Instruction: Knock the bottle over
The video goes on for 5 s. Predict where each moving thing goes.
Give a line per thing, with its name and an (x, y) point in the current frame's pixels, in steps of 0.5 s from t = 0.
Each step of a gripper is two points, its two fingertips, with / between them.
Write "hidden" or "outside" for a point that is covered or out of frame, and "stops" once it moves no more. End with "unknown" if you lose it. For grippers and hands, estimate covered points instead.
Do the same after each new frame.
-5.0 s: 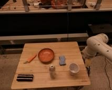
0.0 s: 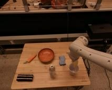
robot's right gripper: (74, 65)/(67, 54) (71, 66)/(64, 54) (68, 66)/(60, 55) (66, 66)/(58, 55) (65, 66)/(57, 55) (64, 66)/(55, 56) (63, 66)/(54, 56) (62, 66)/(53, 56) (62, 66)/(53, 57) (62, 66)/(52, 57) (61, 67)/(51, 58)

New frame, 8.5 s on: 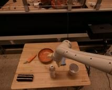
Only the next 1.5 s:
robot's right gripper: (57, 65)/(48, 57) (55, 64)/(51, 61) (56, 65)/(55, 64) (55, 66)/(54, 66)

